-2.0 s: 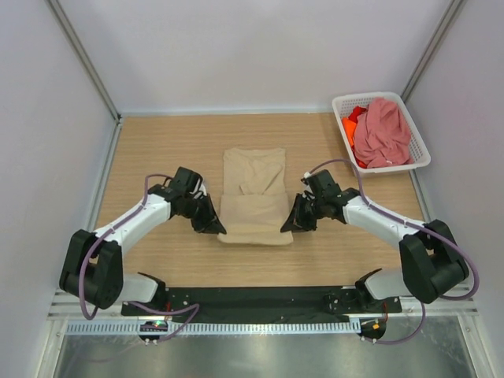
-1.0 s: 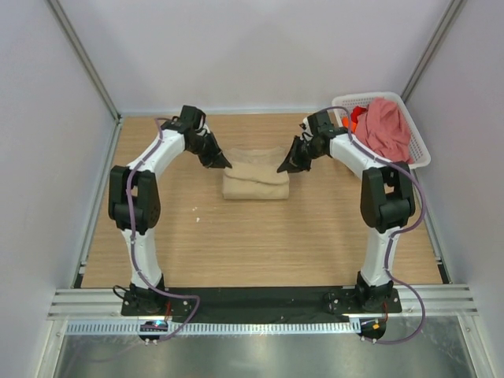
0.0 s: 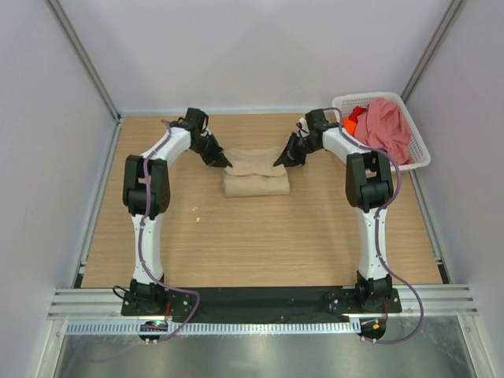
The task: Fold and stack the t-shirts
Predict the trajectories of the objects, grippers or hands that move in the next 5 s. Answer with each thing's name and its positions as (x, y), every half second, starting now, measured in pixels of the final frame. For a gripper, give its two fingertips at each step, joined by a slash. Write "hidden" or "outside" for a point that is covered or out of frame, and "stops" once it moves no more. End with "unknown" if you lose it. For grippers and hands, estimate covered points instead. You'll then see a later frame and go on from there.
robot's left gripper: (231, 166)/(231, 166) (220, 156)/(230, 147) (207, 170)/(219, 161) (220, 182)/(227, 176) (242, 177)/(245, 174) (238, 187)/(240, 185) (235, 185)/(238, 182) (229, 197)/(231, 195) (232, 193)/(234, 191) (230, 174)/(235, 171) (237, 156)/(241, 153)
robot's right gripper: (275, 166)/(276, 166) (272, 141)/(281, 150) (252, 166)/(264, 168) (251, 168)/(256, 169) (260, 164)/(261, 164) (263, 185)/(263, 185) (255, 183)/(255, 183) (268, 191)/(268, 191) (273, 194)/(273, 194) (273, 167)/(273, 167) (269, 161)/(269, 161)

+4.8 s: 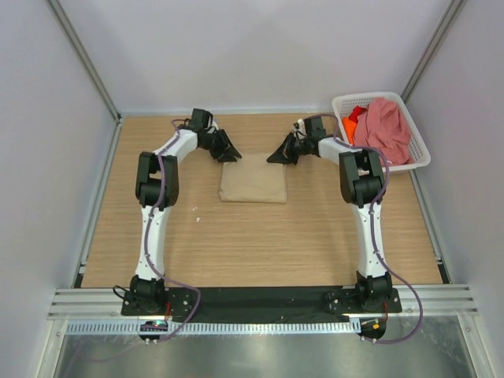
beige t-shirt: (253, 179) (250, 174) (250, 174) (250, 174) (252, 175) (223, 167) (192, 158) (162, 149) (144, 140) stops
robot's left gripper: (237, 160)/(240, 156) (233, 156)/(241, 148) (209, 139)/(227, 132) (212, 163)/(229, 160) (227, 162)/(237, 160) (221, 160)/(221, 160) (166, 151)/(166, 151) (135, 134)/(135, 134) (124, 125)/(124, 125) (121, 125)/(130, 125) (114, 117)/(137, 111)
robot's right gripper: (269, 161)/(269, 161) (276, 147)/(277, 148) (288, 146)/(295, 151) (303, 176)/(311, 181) (303, 186)/(310, 190) (287, 197)/(294, 200) (282, 197)/(288, 200) (279, 191)/(286, 194) (284, 194)/(291, 197) stops

